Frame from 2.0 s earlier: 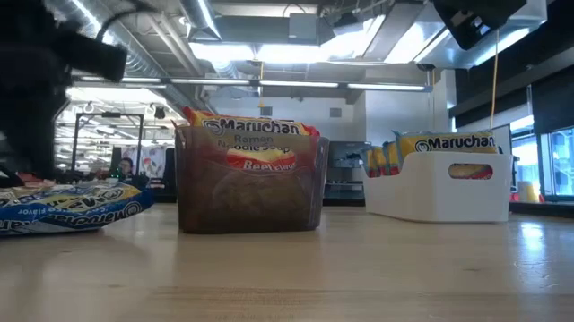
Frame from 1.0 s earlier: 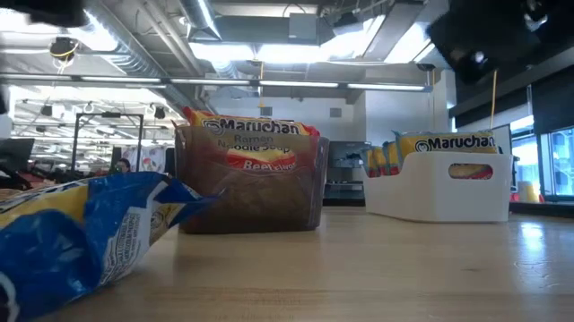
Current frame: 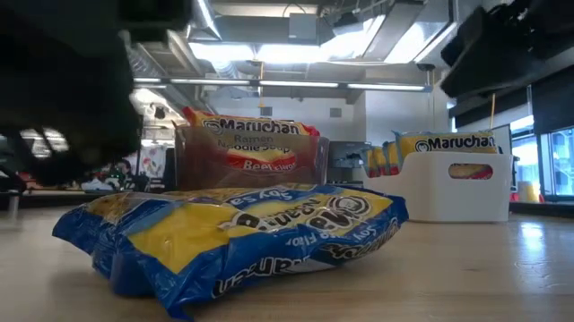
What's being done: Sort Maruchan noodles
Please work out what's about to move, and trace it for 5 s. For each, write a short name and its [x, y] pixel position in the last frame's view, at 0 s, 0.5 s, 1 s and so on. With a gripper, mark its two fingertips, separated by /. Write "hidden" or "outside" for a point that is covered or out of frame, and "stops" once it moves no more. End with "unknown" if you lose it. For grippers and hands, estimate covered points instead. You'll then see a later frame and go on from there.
blue Maruchan soy sauce ramen packet: [231, 243] [229, 246] [251, 251] [305, 258] [350, 262] [380, 258] [376, 234] [352, 199] [328, 164] [317, 118] [310, 69]
robot's left gripper: [163, 144]/[152, 95] [120, 148]/[119, 134] [114, 268]/[99, 248] [193, 174]/[184, 148] [208, 201]/[203, 195] [230, 262]/[229, 265] [256, 245]/[258, 243] [263, 233]/[266, 229] [210, 202]/[200, 191] [95, 85]/[60, 54] [153, 55]/[145, 38]
robot's right gripper: [539, 15]/[458, 76] [438, 88]/[380, 127] [428, 216]/[391, 195] [572, 48]/[517, 118] [465, 169]/[479, 250] [383, 170]/[425, 269] [326, 98]/[354, 211] [334, 26]/[332, 167] [323, 84]/[318, 134] [306, 7]/[300, 31] [301, 19]/[303, 27]

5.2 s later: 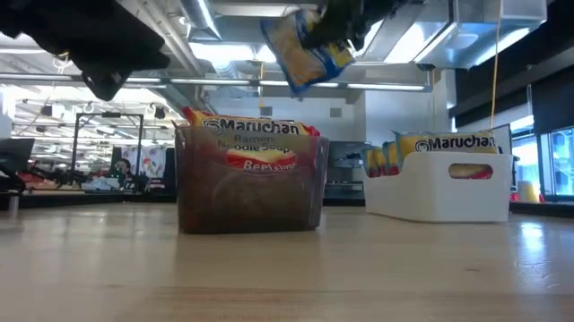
blue Maruchan soy sauce ramen packet: [307, 50] [294, 94] [293, 124] hidden hidden hidden hidden hidden hidden hidden hidden
robot's left gripper: [169, 62]/[164, 47] [198, 82]/[197, 73] [199, 93]/[198, 86] [199, 94]/[198, 87] [199, 94]/[198, 86] [199, 94]/[198, 86] [198, 94]/[197, 86] [199, 94]/[198, 87] [205, 87]/[205, 79] [237, 54]/[237, 53] [212, 62]/[212, 62]
robot's right gripper: [300, 33]/[303, 38] [291, 84]/[293, 84] [287, 123]/[288, 122] [294, 150]/[295, 148] [293, 156]/[293, 154] [286, 164]/[285, 160] [285, 132]/[285, 131] [272, 148]/[272, 148] [292, 92]/[292, 92] [363, 44]/[363, 44] [409, 48]/[409, 48]

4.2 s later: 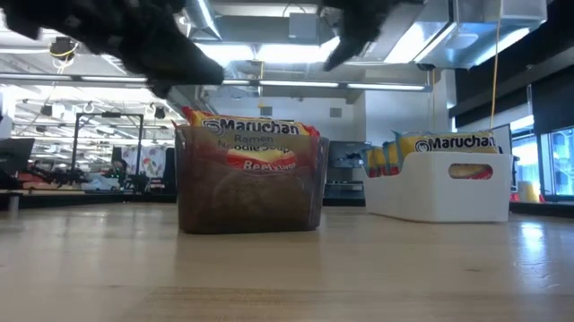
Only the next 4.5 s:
robot's left gripper: [222, 79]/[222, 75] [229, 49]/[229, 49] [199, 61]/[199, 61] [171, 71]/[171, 71] [153, 69]/[153, 69] [153, 90]/[153, 89] [151, 84]/[151, 84] stops
robot's right gripper: [322, 62]/[322, 62] [385, 37]/[385, 37] [420, 56]/[420, 56] [440, 67]/[440, 67] [439, 80]/[439, 80] stops

